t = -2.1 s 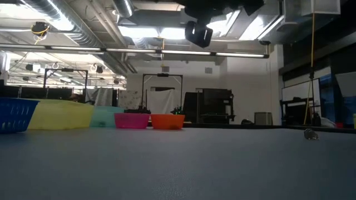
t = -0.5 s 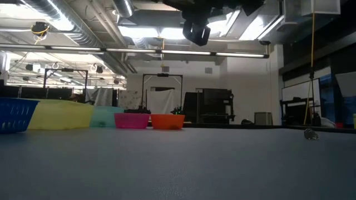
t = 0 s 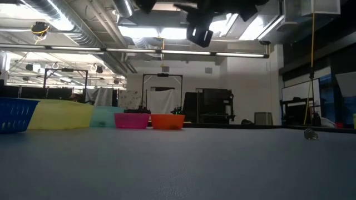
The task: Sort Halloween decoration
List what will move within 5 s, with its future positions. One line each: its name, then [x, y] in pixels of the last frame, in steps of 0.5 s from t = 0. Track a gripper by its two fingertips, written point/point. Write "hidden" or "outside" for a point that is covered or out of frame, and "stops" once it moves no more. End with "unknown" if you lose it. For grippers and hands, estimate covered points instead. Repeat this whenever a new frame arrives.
small silver skull ornament: [311, 134] [311, 134] [311, 134] [311, 134] [311, 134] [311, 134] [311, 134] [311, 134] [306, 132] [290, 124] [271, 111]
robot's left gripper: outside [75, 54]/[73, 51] outside outside outside outside outside outside outside outside outside
robot's right gripper: outside/[176, 5] [197, 66]/[199, 77] [208, 79]/[210, 87] [209, 80]/[212, 88] [248, 83]/[247, 87] [286, 80]/[282, 80] [316, 123]/[309, 120] [313, 140]/[307, 135] [312, 141]/[309, 139] [312, 140]/[309, 139] [264, 110]/[262, 112]

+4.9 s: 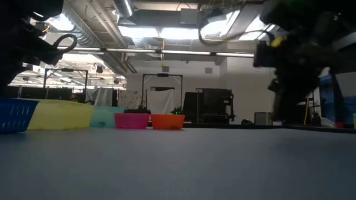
small silver skull ornament: [276, 117] [248, 89] [234, 62] [220, 36] [207, 9] hidden hidden hidden hidden hidden hidden
robot's left gripper: outside outside [9, 69]/outside [93, 53]/[92, 47] [162, 2]/outside outside outside outside outside stops
robot's right gripper: [276, 120]/[274, 121] [247, 90]/[245, 94] [246, 90]/[244, 94] [227, 56]/[225, 62] [210, 15]/[208, 23] outside/[201, 8] outside stops

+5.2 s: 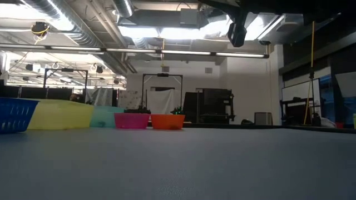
small silver skull ornament: hidden [236, 4] [304, 118] [318, 141] [318, 141] [317, 141] [317, 141] [316, 140] [309, 135] [263, 101] [185, 42]
robot's left gripper: outside outside outside [201, 9]/[203, 5] [199, 12]/[201, 8] [199, 12]/[201, 8] [199, 12]/[201, 8] [199, 12]/[201, 8] [199, 12]/[200, 7] outside [121, 0]/outside
robot's right gripper: outside outside/[198, 4] outside/[200, 1] outside/[245, 24] [321, 74]/[300, 91] [335, 128]/[308, 128] [334, 154]/[308, 147] [321, 150]/[308, 147] [320, 150]/[310, 148] [269, 108]/[263, 109] [174, 33]/[175, 38]

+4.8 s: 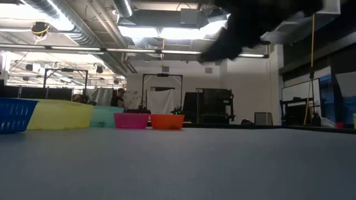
small silver skull ornament: [205, 57] [156, 20] [142, 38] [129, 57] [118, 71] [118, 72] [117, 80] [115, 87] [115, 87] hidden hidden
robot's left gripper: outside [108, 29]/[105, 25] [102, 57]/[100, 55] [105, 59]/[104, 56] [105, 61]/[104, 59] stops
robot's right gripper: [203, 61]/[202, 64] [153, 20]/[155, 25] [121, 34]/[123, 38] [115, 59]/[118, 62] [116, 70]/[119, 72] [117, 70]/[120, 72] [112, 86]/[115, 88] [113, 86]/[116, 88] [113, 86]/[117, 88] [112, 85]/[121, 89] [125, 38]/[131, 42]

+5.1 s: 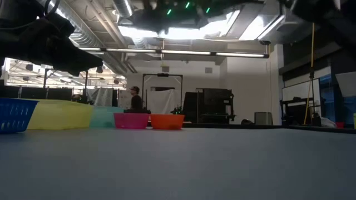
robot's left gripper: [104, 63]/[102, 60] [104, 63]/[102, 60] [99, 58]/[97, 55] [96, 50]/[95, 47] stops
robot's right gripper: [132, 26]/[136, 29] outside outside [246, 1]/[246, 1] [275, 25]/[275, 25] [286, 35]/[286, 35] [276, 46]/[276, 46] [274, 51]/[274, 51] [278, 47]/[278, 47] [280, 54]/[280, 54] [284, 51]/[284, 51]

